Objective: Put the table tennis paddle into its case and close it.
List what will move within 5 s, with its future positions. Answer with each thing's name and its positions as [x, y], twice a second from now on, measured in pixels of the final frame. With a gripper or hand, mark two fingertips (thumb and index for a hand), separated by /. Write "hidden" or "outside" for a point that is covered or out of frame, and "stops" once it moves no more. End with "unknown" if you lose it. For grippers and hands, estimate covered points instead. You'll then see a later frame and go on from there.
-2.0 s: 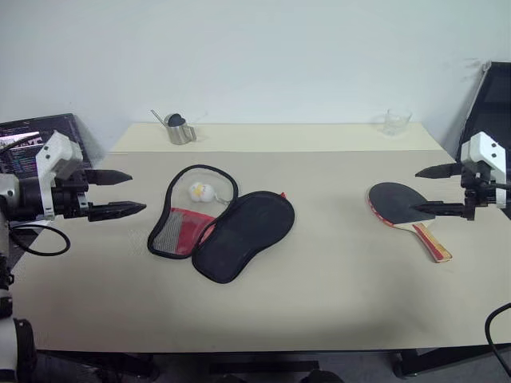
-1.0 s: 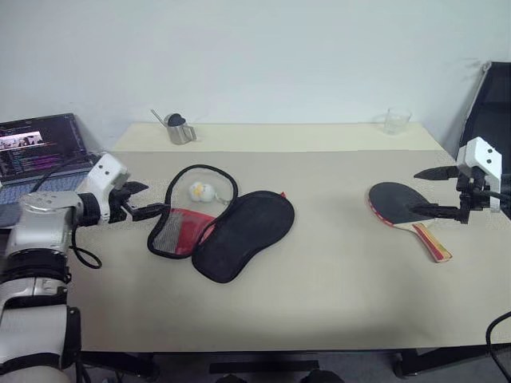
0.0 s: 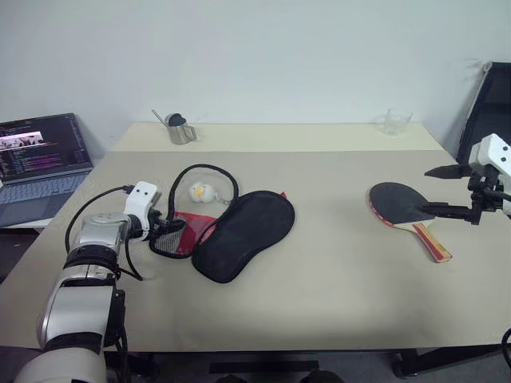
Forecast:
black and red paddle case: [222, 224] [241, 219] [258, 213] [251, 197] [266, 191] [277, 189] [284, 190] [284, 191] [284, 191] [281, 191] [280, 189]
table tennis paddle: [405, 214] [407, 215] [408, 216] [408, 216] [408, 216] [408, 216] [408, 216] [408, 216] [408, 216] [403, 213] [378, 156]
white plush zipper charm: [202, 192] [215, 191] [228, 189] [229, 190] [239, 187] [246, 184] [247, 182] [248, 182] [248, 182] [244, 182] [243, 180]
left gripper: [185, 223]/[170, 219] [197, 214]/[188, 214] [211, 206]/[206, 208] [204, 196]/[201, 199] [226, 193]/[223, 196] [243, 194]/[240, 197] [257, 201]/[238, 198] [253, 204]/[232, 193] [247, 206]/[235, 184] [250, 209]/[237, 188] [248, 211]/[236, 190]
right gripper: [418, 207]/[424, 174] [417, 208]/[424, 174] [417, 208]/[423, 175] [415, 210]/[422, 177] [415, 208]/[422, 174] [415, 208]/[421, 174] [411, 210]/[418, 177] [411, 220]/[428, 194] [414, 239]/[437, 221] [406, 233]/[422, 228] [375, 180]/[390, 176]

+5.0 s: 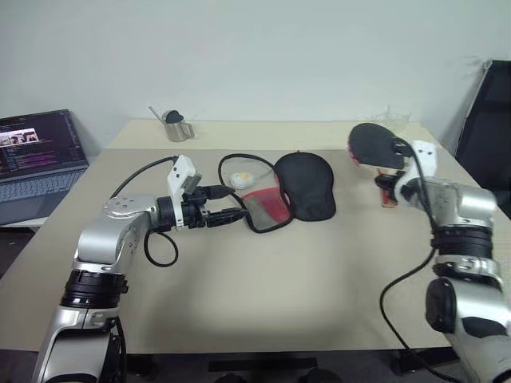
black and red paddle case: [280, 189] [285, 189] [283, 189] [283, 189] [283, 189] [283, 189] [283, 189] [283, 189] [283, 189] [285, 188] [304, 174]
table tennis paddle: [378, 156] [308, 144] [312, 161] [308, 167] [308, 173] [309, 175] [308, 180] stops
left gripper: [248, 211]/[236, 190] [255, 218]/[242, 195] [259, 224]/[244, 201] [259, 225]/[244, 202] [259, 225]/[244, 202] [259, 225]/[245, 202] [255, 222]/[241, 201] [236, 213]/[223, 200] [228, 206]/[221, 204] [252, 207]/[247, 205] [294, 174]/[290, 176]
right gripper: [375, 180]/[390, 176] [308, 170]/[320, 168] [308, 184]/[321, 181] [305, 189]/[318, 186] [305, 192]/[318, 189] [305, 195]/[320, 190] [308, 196]/[328, 189] [325, 177]/[350, 171] [316, 183]/[339, 170] [297, 211]/[315, 189] [340, 205]/[361, 188]

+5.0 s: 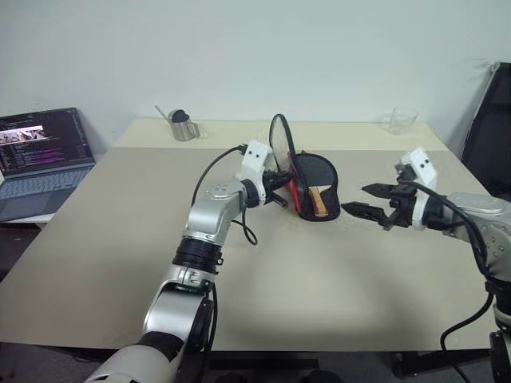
black and red paddle case: [304, 174] [308, 174] [311, 176] [310, 183] [312, 183] [309, 183] [305, 183] [307, 184] [308, 192] [312, 215] [311, 237]
table tennis paddle: [311, 180] [311, 180] [311, 180] [311, 180] [313, 180] [310, 180] [307, 180] [307, 181] [309, 189] [313, 210] [312, 231]
white plush zipper charm: hidden [248, 179] [248, 179] [247, 179] [252, 177] [250, 178] [248, 178] [248, 178] [248, 178] [248, 177] [255, 187]
left gripper: [294, 174]/[290, 176] [291, 193]/[287, 192] [315, 181]/[311, 182] [289, 191]/[285, 190] [244, 195]/[238, 194] [246, 197]/[240, 195] [248, 198]/[243, 195] [249, 195]/[244, 193] [252, 199]/[246, 196] [248, 199]/[243, 196] [253, 199]/[248, 197]
right gripper: [340, 205]/[361, 188] [351, 203]/[374, 186] [350, 201]/[374, 186] [343, 188]/[366, 180] [323, 199]/[343, 199] [321, 202]/[337, 202] [319, 205]/[330, 204] [322, 202]/[327, 205] [326, 217]/[329, 219] [332, 248]/[335, 251] [332, 275]/[336, 276]

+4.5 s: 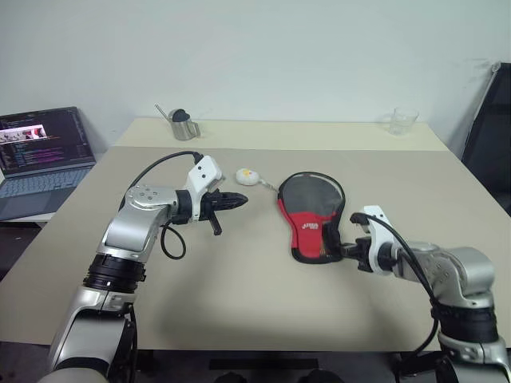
black and red paddle case: [312, 215] [311, 237] [310, 259] [307, 273] stops
table tennis paddle: [313, 210] [312, 231] [311, 252] [308, 264] stops
white plush zipper charm: [248, 177] [255, 187] [262, 197] [266, 203] [266, 203] [268, 203] [266, 203] [265, 203] [265, 203] [268, 204] [278, 201]
left gripper: [248, 199]/[243, 196] [253, 199]/[248, 197] [258, 199]/[253, 197] [260, 198]/[254, 195] [253, 190]/[247, 188] [258, 185]/[252, 183] [266, 189]/[260, 187] [266, 193]/[258, 189] [269, 200]/[257, 194] [269, 207]/[263, 202] [279, 207]/[273, 200]
right gripper: [332, 248]/[335, 251] [332, 275]/[336, 276] [333, 302]/[336, 301] [332, 309]/[338, 303] [349, 256]/[365, 236] [281, 223]/[301, 205] [278, 239]/[290, 232] [276, 243]/[284, 240] [275, 245]/[282, 241] [274, 248]/[281, 244] [273, 250]/[280, 246]

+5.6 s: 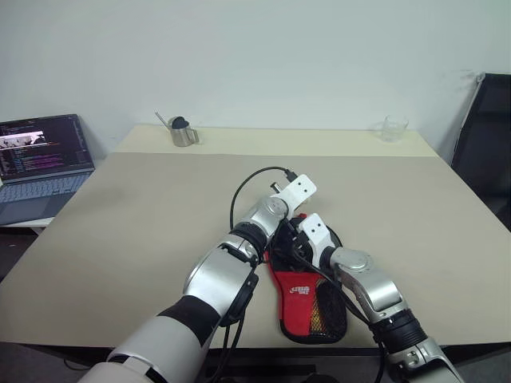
white plush zipper charm: [300, 198] hidden hidden hidden hidden [314, 200] [314, 200] [316, 201] [316, 201] [318, 200] [326, 197]
white handheld controller: hidden [8, 161] [19, 184] [6, 181] hidden hidden hidden hidden hidden hidden hidden
left gripper: [299, 203]/[296, 197] [313, 206]/[310, 200] [324, 209]/[321, 201] [320, 209]/[314, 196] [311, 199]/[298, 181] [295, 192]/[282, 173] [296, 213]/[288, 193] [317, 242]/[311, 236] [322, 249]/[316, 247] [324, 252]/[318, 250] [325, 253]/[319, 251]
right gripper: [273, 251]/[280, 247] [274, 255]/[281, 251] [275, 259]/[283, 255] [276, 257]/[285, 250] [296, 257]/[308, 237] [328, 244]/[341, 218] [332, 206]/[349, 190] [316, 191]/[336, 187] [307, 196]/[327, 193] [308, 199]/[324, 196] [317, 199]/[328, 195]
human hand: outside outside [11, 198]/[38, 167] [0, 195]/[38, 168] outside outside outside outside outside outside outside

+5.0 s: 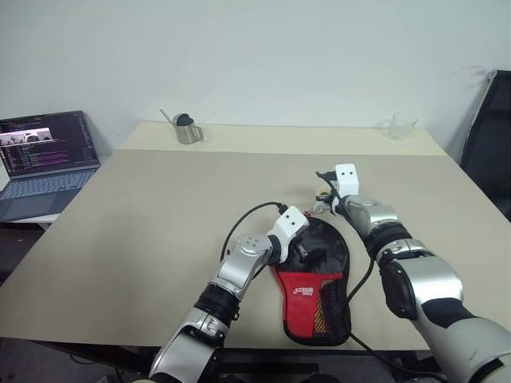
black and red paddle case: [311, 276] [313, 277] [316, 277] [318, 278] [320, 279] [321, 280] stops
table tennis paddle: [311, 268] [314, 269] [317, 270] [319, 271] [320, 272] [321, 272] stops
white plush zipper charm: [326, 197] [356, 202] [374, 221] [380, 241] [384, 260] [387, 284] [389, 312] [391, 340] [394, 361] [392, 357] [399, 353]
left gripper: [325, 253]/[319, 251] [329, 255]/[323, 252] [333, 258]/[327, 255] [334, 259]/[329, 257] [336, 261]/[330, 259] [337, 262]/[331, 260] [338, 264]/[332, 262] stops
right gripper: [317, 199]/[328, 195] [348, 204]/[359, 199] [366, 221]/[374, 216] [373, 240]/[381, 235] [377, 260]/[385, 252] [381, 284]/[389, 275] [384, 313]/[391, 301] [386, 342]/[394, 328] [387, 363]/[396, 347] [386, 359]/[394, 343] [390, 356]/[392, 317]

